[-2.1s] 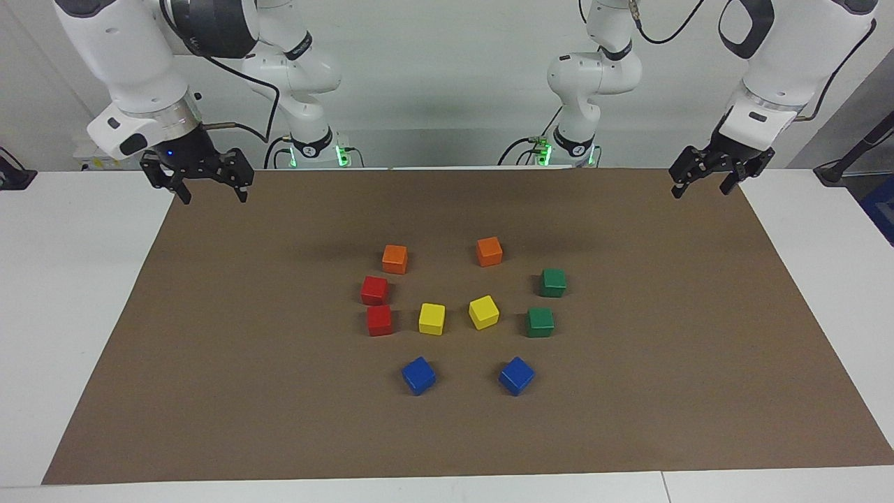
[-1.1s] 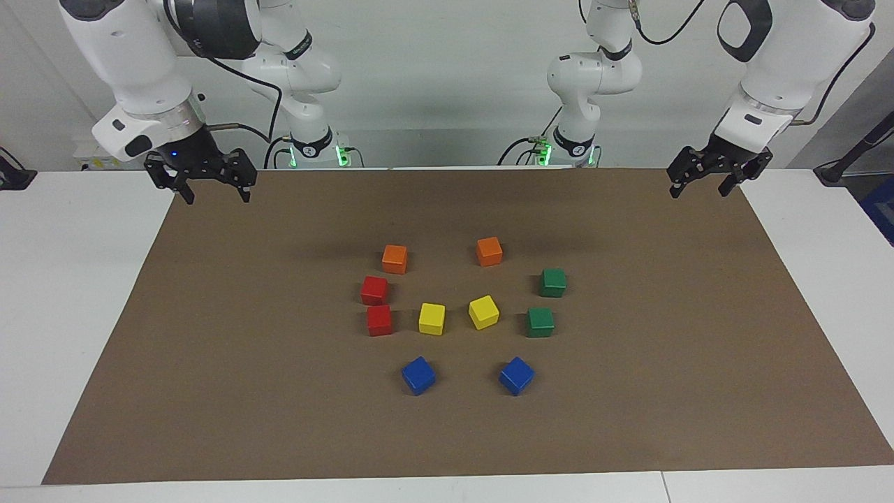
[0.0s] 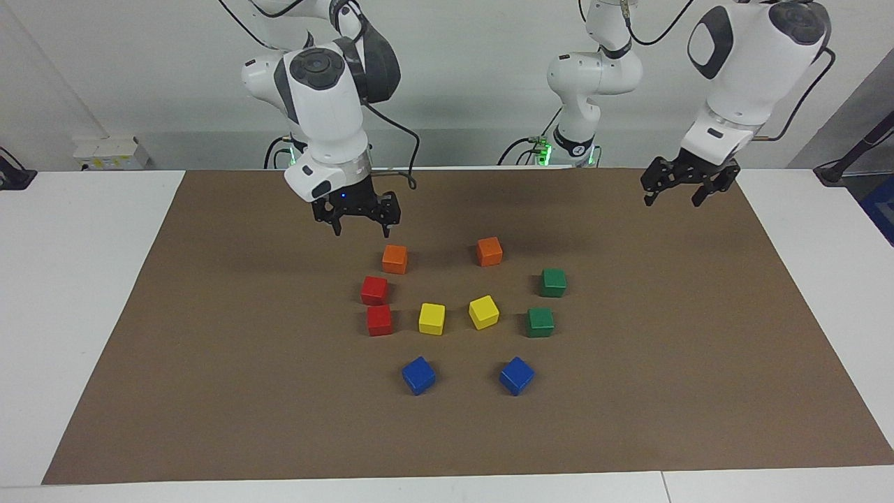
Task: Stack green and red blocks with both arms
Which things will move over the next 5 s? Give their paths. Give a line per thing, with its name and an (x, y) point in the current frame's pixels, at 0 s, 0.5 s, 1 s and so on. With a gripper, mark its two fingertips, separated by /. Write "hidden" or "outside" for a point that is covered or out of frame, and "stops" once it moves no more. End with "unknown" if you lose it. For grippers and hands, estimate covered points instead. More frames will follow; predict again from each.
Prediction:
red block: (374, 291) (374, 291) (374, 291) (374, 291) (374, 291) (359, 288) (325, 283) (278, 290) (262, 299) (264, 305) (267, 306)
green block: (553, 282) (553, 282) (553, 282) (553, 282) (553, 283) (551, 284) (548, 284) (590, 267) (630, 258) (658, 258) (667, 260)
robot's left gripper: (653, 201)/(697, 201) (573, 233)/(614, 236) (553, 265)/(592, 268) (542, 276)/(579, 276) (530, 282)/(566, 283) (526, 284)/(561, 285) (535, 287)/(555, 288) (568, 278)/(589, 278) (643, 247)/(664, 247) (660, 256)/(680, 256) (656, 263)/(676, 263)
robot's right gripper: (340, 231)/(384, 233) (344, 253)/(386, 256) (347, 271)/(387, 273) (347, 281)/(386, 283) (351, 287)/(389, 290) (356, 292)/(387, 295) (343, 277)/(366, 280) (250, 291)/(275, 289) (254, 303)/(278, 301) stops

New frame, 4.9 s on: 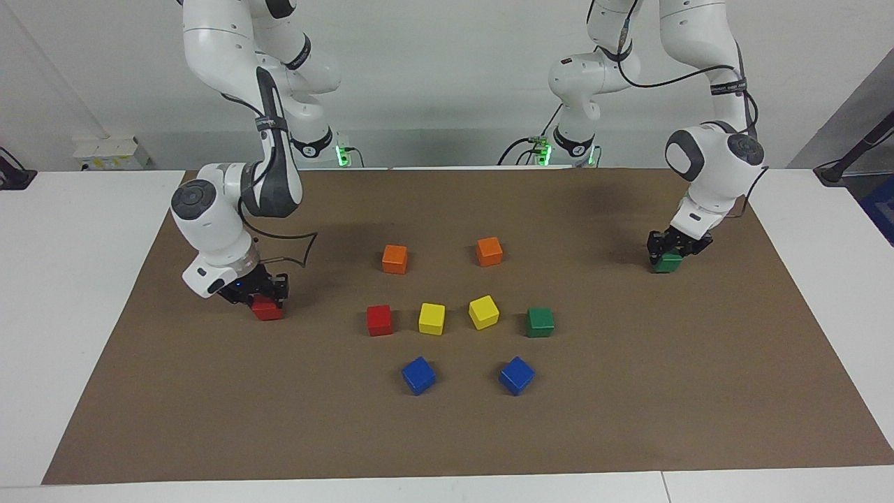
red block: (379, 320) (379, 320) (379, 320) (379, 320) (379, 320) (379, 320) (379, 320) (379, 320) (371, 317) (298, 294) (262, 292)
robot's left gripper: (655, 262)/(675, 262) (658, 265)/(678, 265) (658, 266)/(679, 266) (669, 257)/(706, 258) (628, 269)/(670, 271) (556, 293)/(597, 295) (530, 313)/(569, 314) (525, 322)/(564, 323) (522, 323)/(560, 325) (520, 323)/(552, 325) (533, 319)/(556, 320)
robot's right gripper: (255, 308)/(279, 305) (257, 307)/(280, 305) (256, 308)/(281, 306) (247, 297)/(288, 293) (287, 269)/(334, 266) (348, 293)/(390, 291) (352, 312)/(393, 309) (358, 320)/(395, 317) (363, 320)/(386, 317) (286, 290)/(311, 288) (247, 288)/(272, 285)

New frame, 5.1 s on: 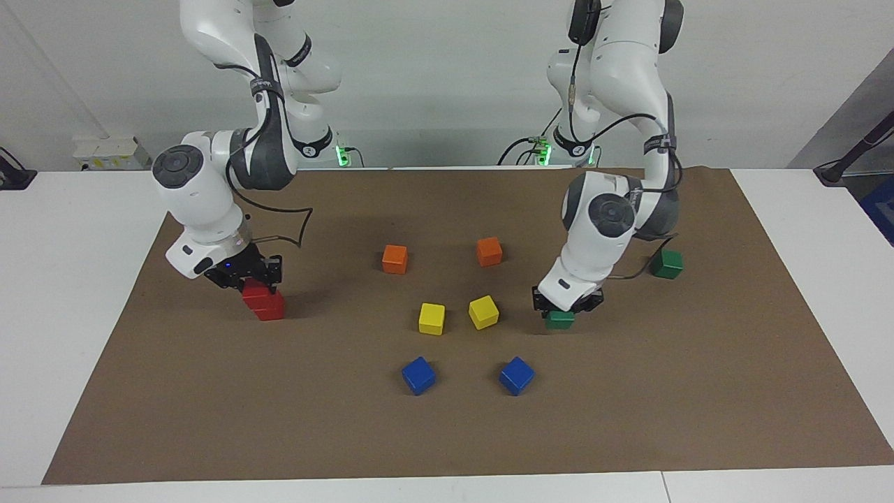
green block: (559, 316) (656, 272) (689, 258) stops
robot's left gripper: (548, 314)/(571, 315) (650, 262)/(673, 263) (681, 260)/(704, 262) (673, 261)/(694, 264) (669, 259)/(691, 263) (663, 253)/(698, 261) (683, 244)/(723, 252) (715, 220)/(757, 219) (716, 199)/(758, 195) (707, 188)/(749, 184) (686, 183)/(730, 181)
robot's right gripper: (247, 293)/(272, 290) (253, 295)/(277, 293) (252, 296)/(276, 294) (251, 295)/(274, 293) (250, 295)/(274, 293) (240, 294)/(282, 291) (225, 267)/(271, 263) (208, 198)/(259, 194) (207, 203)/(258, 199) stops

